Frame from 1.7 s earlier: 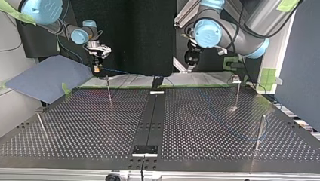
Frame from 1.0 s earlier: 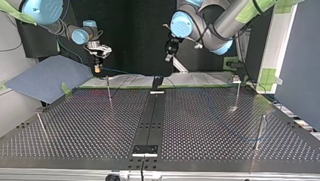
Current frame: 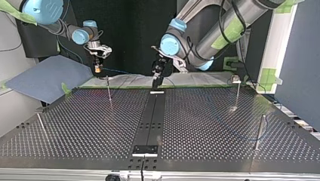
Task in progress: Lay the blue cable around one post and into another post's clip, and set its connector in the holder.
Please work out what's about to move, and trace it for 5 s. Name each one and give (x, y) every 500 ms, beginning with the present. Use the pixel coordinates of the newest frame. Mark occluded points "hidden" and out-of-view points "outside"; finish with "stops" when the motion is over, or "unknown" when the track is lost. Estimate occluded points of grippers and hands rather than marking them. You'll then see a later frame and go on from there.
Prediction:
robot's left gripper: (154, 75) (153, 75) (155, 73) (159, 72) (157, 68) (154, 67) (154, 71) (156, 71) (155, 75) (156, 76) (156, 79)

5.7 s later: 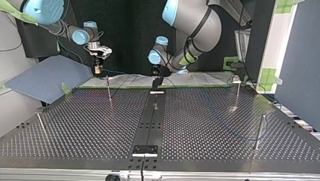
blue cable: (208, 102) (208, 102) (208, 102) (208, 102) (207, 102) (205, 100) (202, 99) (199, 98) stops
robot's left gripper: (154, 78) (152, 78) (151, 77) (150, 77) (147, 75) (138, 74) (135, 70) (129, 70) (125, 72) (125, 75) (123, 74)
robot's right gripper: (99, 70) (99, 70) (98, 70) (98, 69) (96, 69) (92, 69) (86, 69) (81, 70) (78, 74) (76, 76) (73, 76)

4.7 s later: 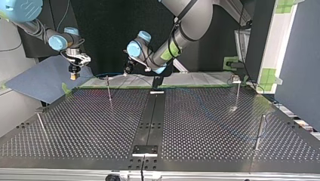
robot's right gripper: (75, 76) (72, 76) (72, 77) (70, 78) (68, 78) (68, 78) (69, 79) (73, 81) (72, 81) (70, 81) (68, 80)

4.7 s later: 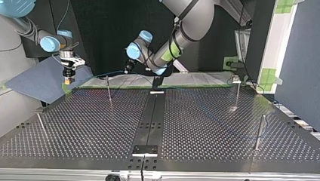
robot's left gripper: (126, 72) (123, 71) (123, 73) (125, 76) (126, 77) (128, 81) (128, 81) (127, 80) (124, 76) (124, 72) (121, 70)

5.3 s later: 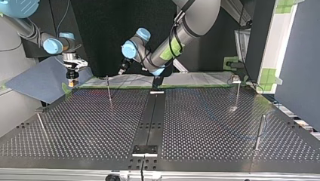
robot's left gripper: (121, 71) (121, 70) (122, 71) (122, 71) (124, 69) (127, 71) (130, 76) (132, 75) (139, 71) (149, 73) (160, 75)

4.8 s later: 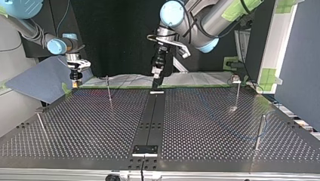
blue cable: (201, 96) (201, 96) (201, 96) (202, 96) (200, 97) (197, 99) (194, 100) (189, 101) (184, 102) (179, 102) (175, 101)
robot's left gripper: (155, 75) (168, 78) (185, 72) (188, 55) (187, 57) stops
robot's right gripper: (77, 84) (77, 84) (78, 84) (79, 84) (78, 84) (75, 87) (70, 94) (67, 100) (63, 103) (60, 102) (49, 105)

